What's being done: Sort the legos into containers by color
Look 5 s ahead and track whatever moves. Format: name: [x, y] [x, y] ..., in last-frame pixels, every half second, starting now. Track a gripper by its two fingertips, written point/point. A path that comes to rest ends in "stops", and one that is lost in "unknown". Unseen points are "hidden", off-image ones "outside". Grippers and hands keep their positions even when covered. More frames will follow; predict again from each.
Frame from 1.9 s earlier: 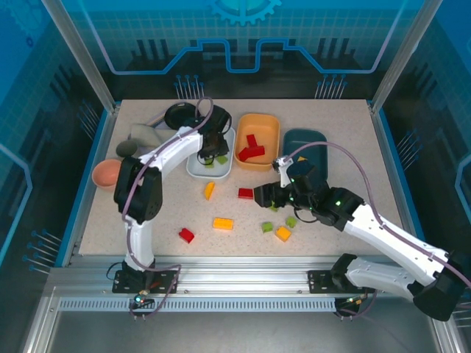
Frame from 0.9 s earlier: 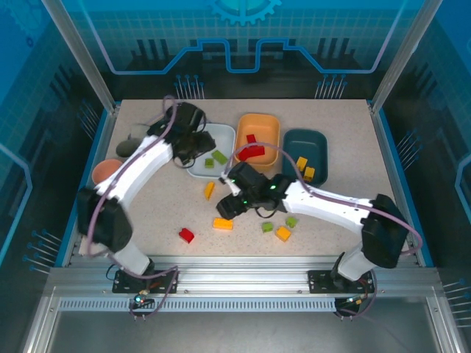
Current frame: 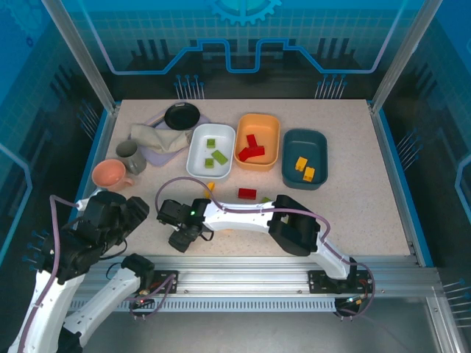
robot's left gripper: [125, 221]/[142, 205] [130, 222]/[146, 208] [170, 200]/[186, 189] [199, 182]/[215, 173] [203, 181]/[219, 173] [201, 188]/[217, 180] [219, 201]/[236, 198] [252, 223]/[271, 221] [261, 231]/[272, 229] [247, 199]/[255, 197] [207, 151]/[214, 148]
robot's right gripper: [180, 243]/[190, 228] [185, 237]/[190, 231] [228, 162]/[236, 160] [256, 128]/[264, 128] [252, 128]/[267, 127] [262, 117]/[279, 115] [274, 195]/[291, 192] [293, 205]/[314, 203] [298, 208]/[318, 207] [288, 207]/[307, 203] [258, 193]/[275, 188]

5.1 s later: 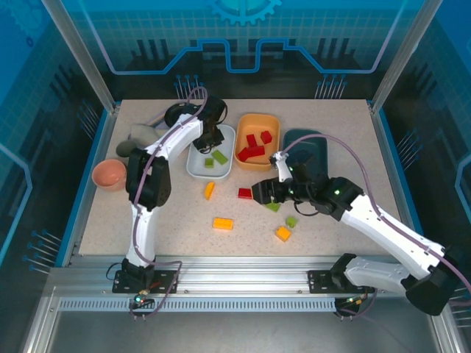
long yellow lego brick: [209, 190] [209, 190] hidden hidden hidden hidden hidden [301, 145] [296, 150] stops
robot's left gripper: [205, 149]/[212, 146] [197, 151]/[210, 145] [164, 165]/[182, 154] [146, 209]/[164, 196] [147, 215]/[166, 203] [168, 206]/[184, 196] [222, 187]/[240, 182] [238, 186]/[256, 182] [234, 192]/[257, 189] [236, 193]/[258, 194] [243, 187]/[253, 187]
robot's right gripper: [254, 190]/[271, 185] [243, 190]/[261, 184] [208, 196]/[228, 190] [200, 192]/[220, 192] [204, 193]/[212, 193] [231, 195]/[236, 195] [299, 160]/[304, 161] [295, 146]/[303, 148] [293, 142]/[312, 146] [294, 187]/[315, 190] [295, 187]/[315, 191]

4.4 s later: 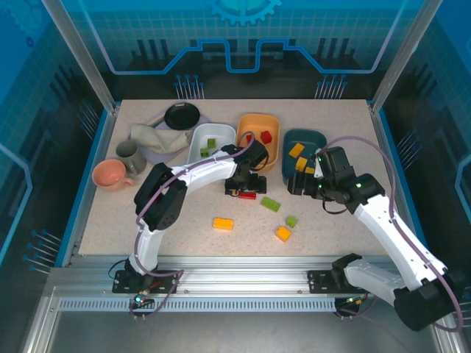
long red lego brick: [247, 194] [250, 194] [254, 193] [256, 193] [258, 194] [258, 194] [259, 187] [261, 169] [263, 159] stops
robot's left gripper: [236, 193]/[259, 193] [241, 192]/[252, 192] [247, 165]/[265, 164] [243, 187]/[259, 191] [247, 189]/[262, 195] [253, 194]/[262, 197] [253, 183]/[259, 184] [258, 145]/[265, 147] [257, 153]/[270, 159] [239, 132]/[261, 133] [187, 196]/[208, 186]
robot's right gripper: [292, 184]/[313, 188] [295, 187]/[315, 191] [295, 187]/[316, 191] [297, 188]/[318, 192] [297, 190]/[318, 194] [297, 191]/[318, 195] [297, 190]/[318, 194] [290, 166]/[308, 170] [286, 164]/[304, 168] [279, 173]/[298, 174] [260, 205]/[279, 197]

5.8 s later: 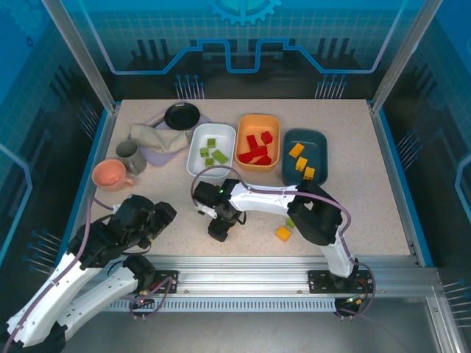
long yellow lego brick: [223, 224] [224, 225] hidden [313, 148] [312, 151] [311, 152] [311, 152] [311, 152] [311, 152] hidden hidden
long green lego brick: hidden hidden [271, 204] [271, 204] [271, 204] [271, 204] [271, 204] [264, 199] [256, 192] [227, 176] [200, 163]
robot's left gripper: [156, 229]/[171, 213] [159, 230]/[175, 214] [182, 219]/[199, 205] [232, 193]/[252, 185] [246, 204]/[265, 196] [267, 209]/[281, 196] [269, 213]/[277, 201] [270, 208]/[274, 202] [259, 202]/[264, 196] [210, 169]/[216, 164] [195, 164]/[204, 162]
robot's right gripper: [221, 235]/[231, 218] [223, 229]/[227, 222] [253, 186]/[259, 182] [310, 147]/[317, 148] [304, 147]/[319, 148] [295, 158]/[313, 156] [308, 196]/[327, 195] [307, 197]/[326, 196] [305, 197]/[324, 196] [282, 189]/[299, 186] [272, 186]/[288, 183]

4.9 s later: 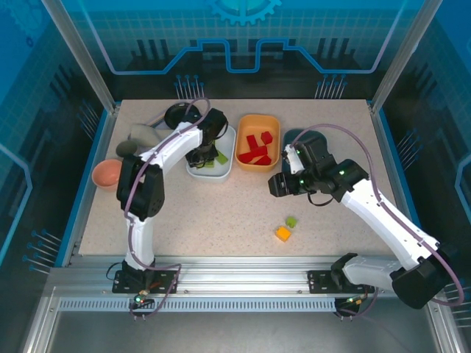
square yellow lego brick: [283, 234] [283, 234] [283, 234] [283, 234] [286, 217] [291, 187] [292, 179] [292, 176] hidden hidden hidden
robot's left gripper: [194, 164]/[202, 162] [194, 162]/[210, 158] [211, 181]/[235, 178] [199, 207]/[222, 202] [200, 210]/[223, 205] [201, 211]/[223, 205] [221, 200]/[243, 194] [239, 189]/[260, 184] [272, 203]/[292, 196] [280, 224]/[298, 214] [287, 224]/[294, 219]
robot's right gripper: [272, 186]/[288, 183] [276, 190]/[294, 187] [278, 240]/[299, 234] [273, 238]/[290, 231] [276, 239]/[284, 235] [280, 190]/[288, 189] [291, 172]/[298, 172] [289, 167]/[304, 167] [315, 171]/[335, 175] [319, 200]/[338, 204] [317, 205]/[336, 209]

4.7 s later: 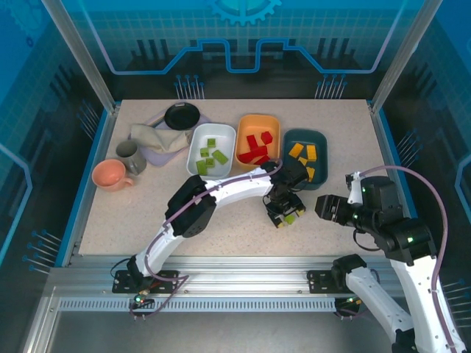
small green lego brick: [289, 218] [291, 218] hidden hidden hidden [227, 148] stops
robot's left gripper: [283, 225]/[297, 217] [288, 223]/[293, 219] [255, 183]/[260, 179] [216, 144]/[221, 141] [221, 148]/[226, 145] [213, 144]/[228, 138] [167, 169]/[194, 161] [127, 198]/[157, 191] [134, 195]/[161, 190] [146, 171]/[171, 167] [150, 166]/[174, 164]
robot's right gripper: [318, 203]/[337, 206] [317, 205]/[335, 209] [297, 197]/[312, 197] [256, 178]/[273, 175] [250, 165]/[268, 163] [257, 160]/[276, 158] [294, 160]/[322, 160] [301, 164]/[329, 167] [308, 180]/[336, 178] [306, 169]/[332, 167] [308, 164]/[333, 162]

